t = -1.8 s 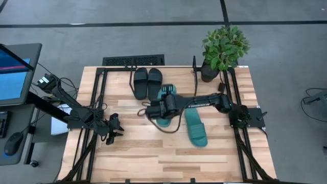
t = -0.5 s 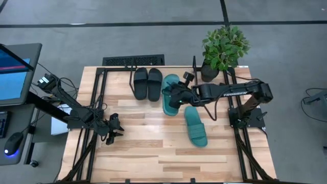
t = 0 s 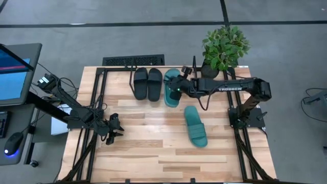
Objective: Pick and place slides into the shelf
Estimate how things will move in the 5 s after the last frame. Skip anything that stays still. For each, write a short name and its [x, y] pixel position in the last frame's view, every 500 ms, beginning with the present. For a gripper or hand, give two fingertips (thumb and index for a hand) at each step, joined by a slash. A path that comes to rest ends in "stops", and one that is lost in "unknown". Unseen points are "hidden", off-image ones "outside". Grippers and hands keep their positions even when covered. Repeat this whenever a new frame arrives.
teal slide sandal: [172, 88] [171, 84] [171, 81] stops
robot's right gripper: [174, 78]/[174, 78] [171, 75]/[171, 75] [172, 71]/[172, 71] [173, 69]/[173, 69] [171, 72]/[171, 72] stops

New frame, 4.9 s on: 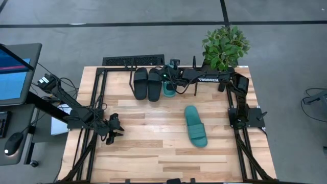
robot's right gripper: [169, 72]/[169, 72] [169, 73]/[169, 73] [168, 75]/[168, 75] [168, 77]/[168, 75] [167, 78]/[168, 75] [167, 81]/[167, 75] [165, 80]/[165, 75] [165, 80]/[168, 76] [163, 87]/[166, 83] [162, 108]/[166, 105] [160, 123]/[164, 121]

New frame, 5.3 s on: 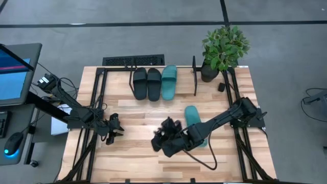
robot's right gripper: [155, 132]/[158, 129] [149, 139]/[152, 136] [148, 140]/[151, 137] [162, 130]/[165, 128] [178, 134]/[180, 132] [179, 148]/[182, 145] [189, 152]/[197, 147] [189, 151]/[196, 149] [202, 146]/[207, 144] [194, 151]/[199, 149] [201, 149]/[205, 147]

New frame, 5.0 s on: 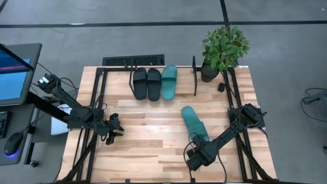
robot's right gripper: [201, 149]/[205, 147] [210, 141]/[214, 140] [203, 143]/[207, 142] [184, 144]/[188, 142] [192, 143]/[195, 140] [210, 135]/[214, 134] [199, 148]/[202, 147] [213, 138]/[214, 138] [201, 142]/[201, 142] [178, 143]/[178, 143] [174, 131]/[174, 131]

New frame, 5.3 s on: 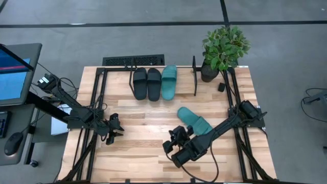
robot's right gripper: [169, 131]/[169, 131] [168, 131]/[168, 131] [165, 125]/[165, 125] [167, 123]/[167, 123] [168, 123]/[168, 123] [167, 123]/[167, 123] [174, 120]/[174, 120] [176, 118]/[176, 118] [177, 117]/[177, 117] [191, 119]/[191, 119] [196, 122]/[196, 122]

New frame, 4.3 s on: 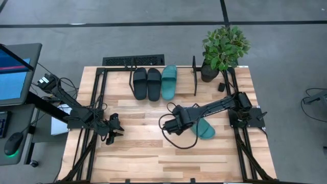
teal slide sandal: [196, 123] [196, 123] [196, 123] [197, 124] [200, 129] [201, 135] stops
passerby's hand: outside outside outside outside outside outside outside outside [58, 5]/[60, 10] [65, 30]/[65, 34] [134, 15]/[134, 18]
robot's right gripper: [186, 118]/[186, 118] [194, 121]/[194, 121] [192, 123]/[193, 122] [193, 123]/[193, 123] [199, 134]/[199, 134] [209, 148]/[209, 148] [200, 148]/[200, 148] [193, 147]/[193, 147] [174, 151]/[178, 150] [171, 147]/[174, 147] [172, 148]/[174, 147]

